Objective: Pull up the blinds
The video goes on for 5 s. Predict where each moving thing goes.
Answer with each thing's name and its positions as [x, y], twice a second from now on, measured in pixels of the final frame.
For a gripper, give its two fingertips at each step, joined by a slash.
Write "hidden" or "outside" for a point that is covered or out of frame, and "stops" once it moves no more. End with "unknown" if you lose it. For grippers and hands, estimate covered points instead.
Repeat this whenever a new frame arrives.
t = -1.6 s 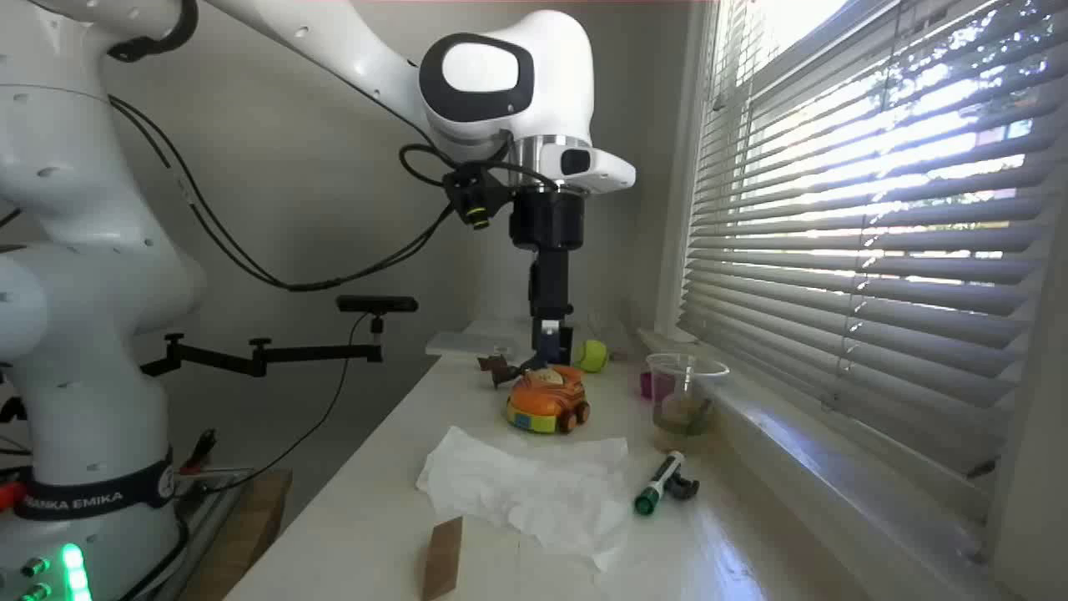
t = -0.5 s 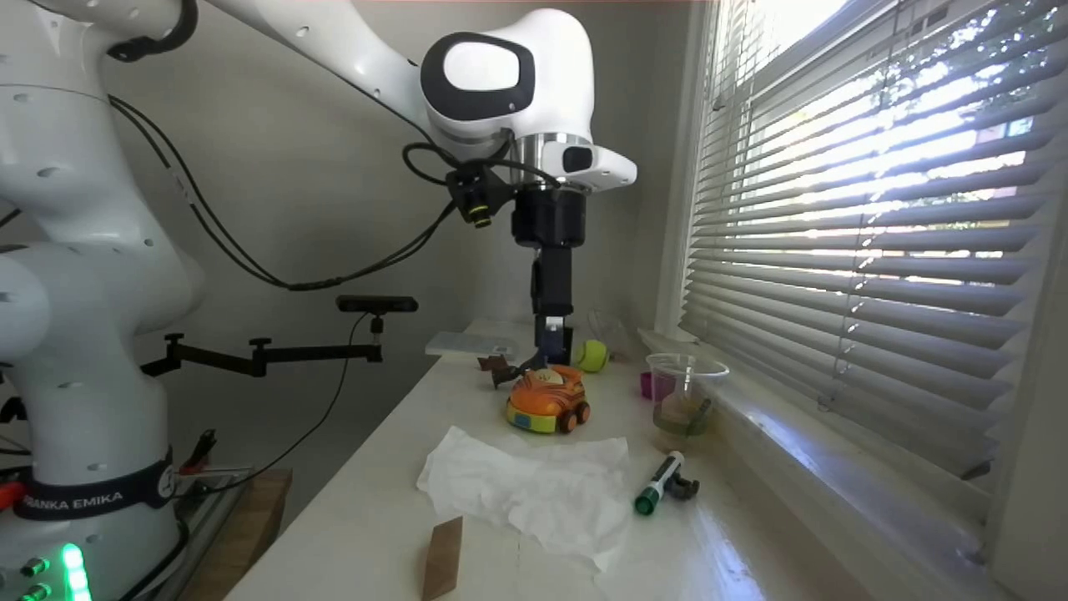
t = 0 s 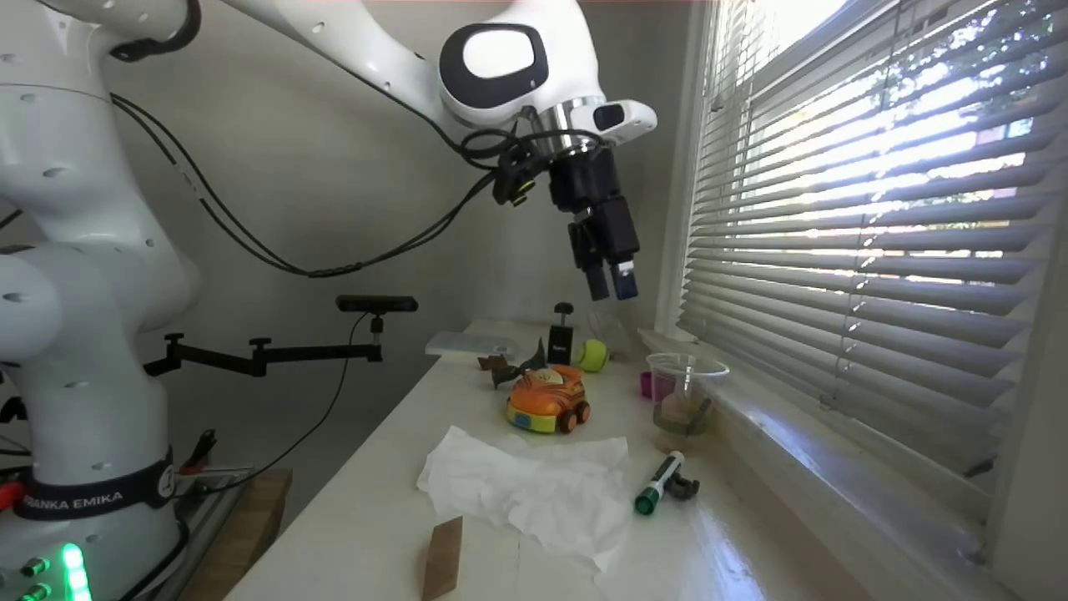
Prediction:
gripper: [627, 299]/[603, 301] [683, 223]/[644, 237] [710, 163]/[668, 187] [724, 120]/[683, 152] [725, 119]/[684, 152] [760, 93]/[715, 132] [697, 93]/[662, 120] [696, 73]/[662, 101] [710, 40]/[677, 77] [724, 6]/[695, 45] [721, 17]/[698, 41]

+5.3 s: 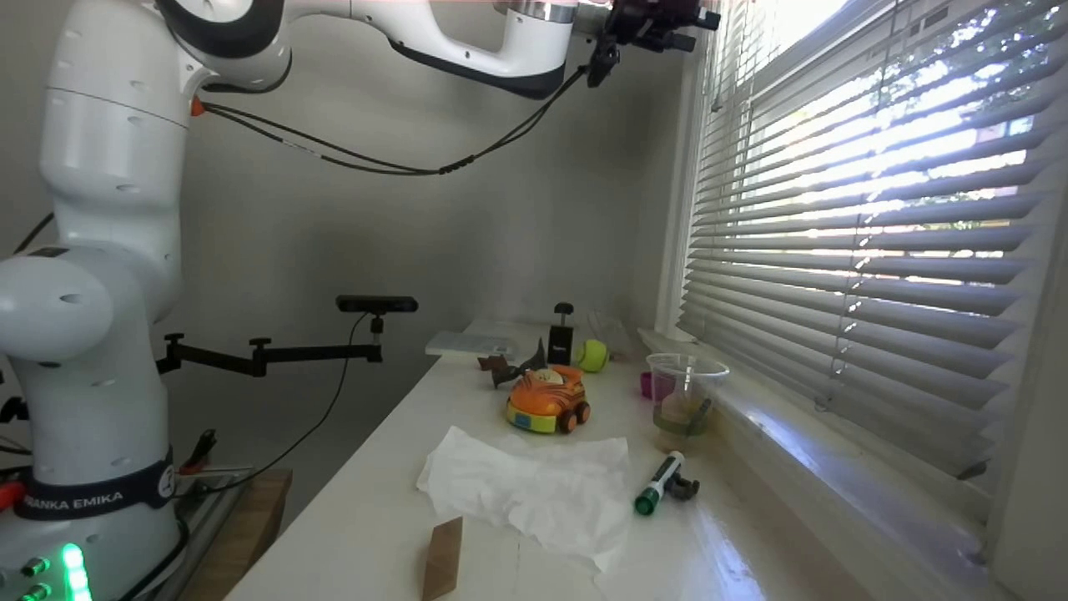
gripper: [717, 23]/[694, 44] [713, 26]/[689, 46] [710, 21]/[686, 42] outside/[678, 15] outside outside/[710, 6] [741, 18]/[718, 43] [743, 32]/[717, 55] [746, 39]/[720, 61] [749, 48]/[734, 60] [735, 49]/[734, 49]

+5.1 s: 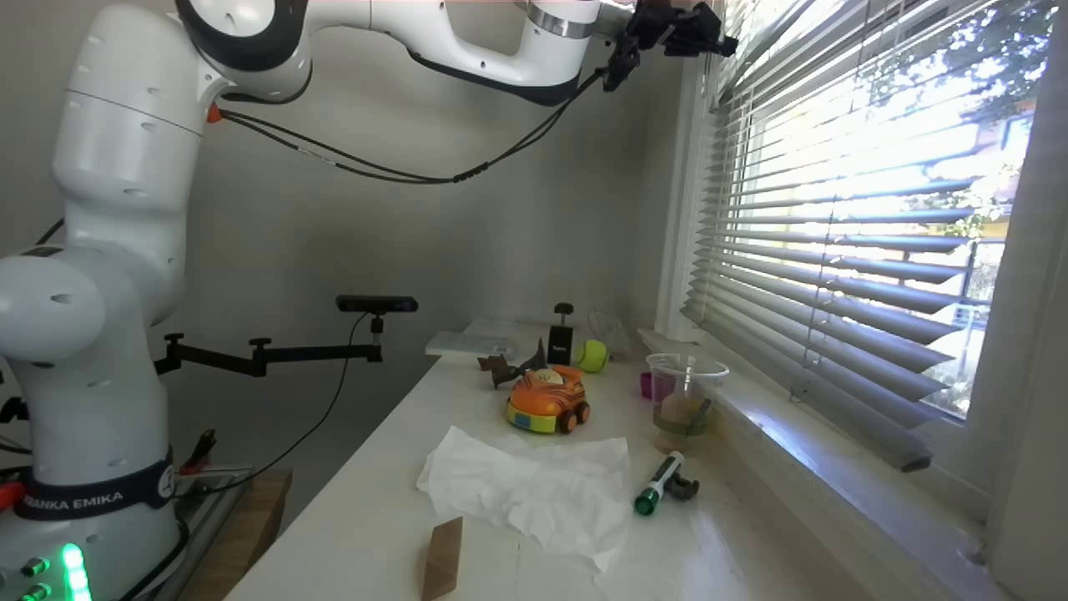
white window blinds: [838, 192] [806, 189] [819, 190] [835, 192] [848, 194] stops
gripper: [735, 47]/[732, 50] [731, 43]/[713, 56] [726, 39]/[699, 59] [726, 39]/[708, 54] [720, 19]/[700, 38] outside/[689, 18] outside/[706, 23] [740, 22]/[719, 48] [742, 40]/[727, 56] [736, 47]/[735, 48] [726, 55]/[725, 55]

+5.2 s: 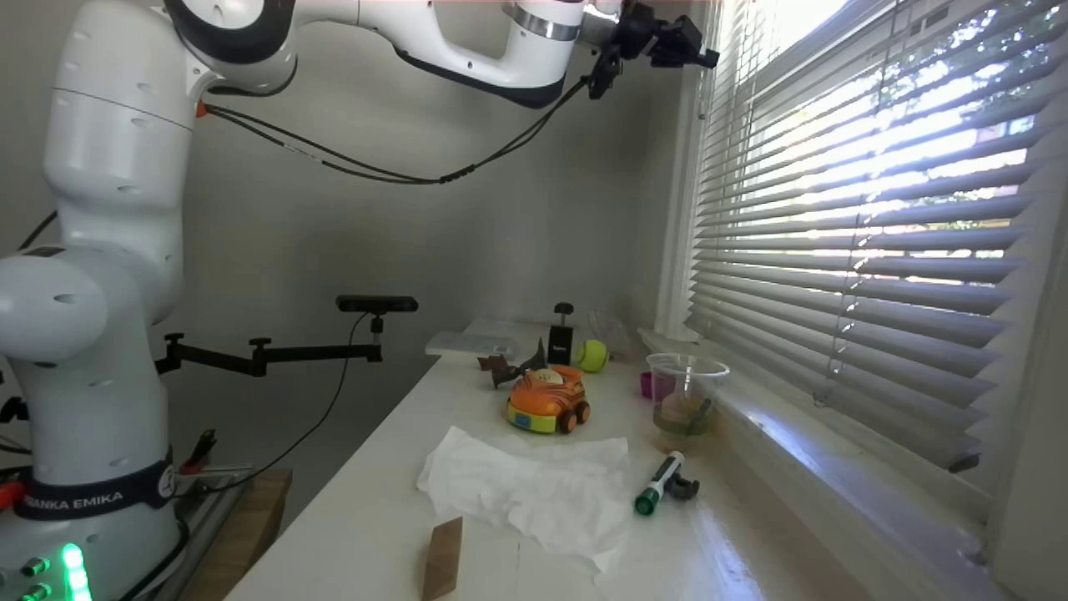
white window blinds: [849, 192] [851, 170] [853, 103] [806, 40] [801, 33] [773, 24] [746, 15] [726, 2] hidden hidden hidden
white pull cord: [709, 63] [689, 76] [669, 109] [651, 146] [649, 150] [634, 163] [619, 175] [607, 180] stops
gripper: [716, 61]/[716, 62] [696, 87]/[696, 88] [667, 150]/[666, 150] [628, 235]/[628, 235] [625, 243]/[625, 242] [615, 259]/[616, 258] [570, 314]/[570, 314] [531, 353]/[531, 352] stops

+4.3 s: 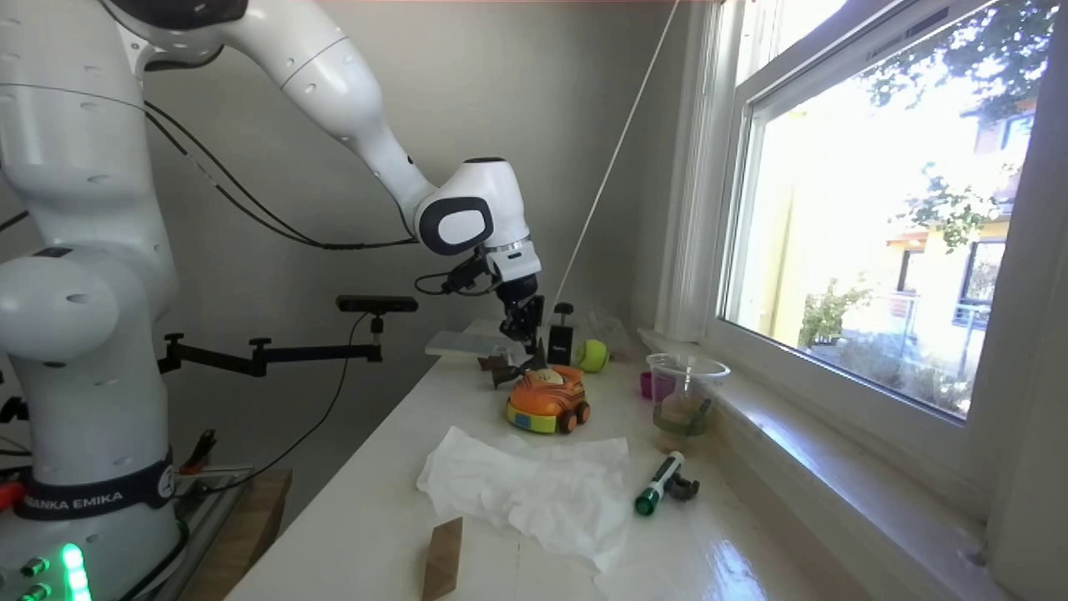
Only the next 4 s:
white pull cord: [606, 180] [604, 180] [602, 180] [595, 182] [593, 182] [613, 186] [644, 194] stops
gripper: [532, 354]/[533, 353] [532, 353]/[532, 353] [527, 350]/[528, 350] [514, 350]/[514, 349] [510, 353]/[510, 352] [510, 363]/[517, 354] [519, 354]/[531, 332] [555, 312]/[557, 297] [585, 250]/[580, 250]

